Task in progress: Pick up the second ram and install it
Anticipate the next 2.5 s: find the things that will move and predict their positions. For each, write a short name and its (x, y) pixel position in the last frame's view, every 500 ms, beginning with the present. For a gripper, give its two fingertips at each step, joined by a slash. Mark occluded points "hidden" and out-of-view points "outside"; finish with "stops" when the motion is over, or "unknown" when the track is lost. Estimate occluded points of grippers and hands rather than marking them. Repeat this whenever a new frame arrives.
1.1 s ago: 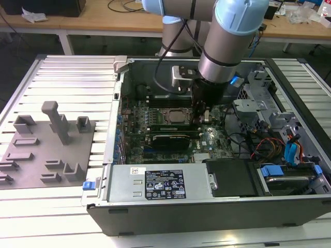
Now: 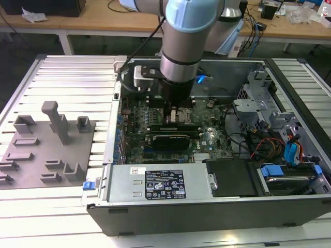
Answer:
robot gripper: (166, 126)/(167, 122) (160, 127)/(160, 123) (163, 124)/(164, 121) (172, 123)/(173, 119) (174, 117)/(175, 114) (176, 114)/(176, 111)

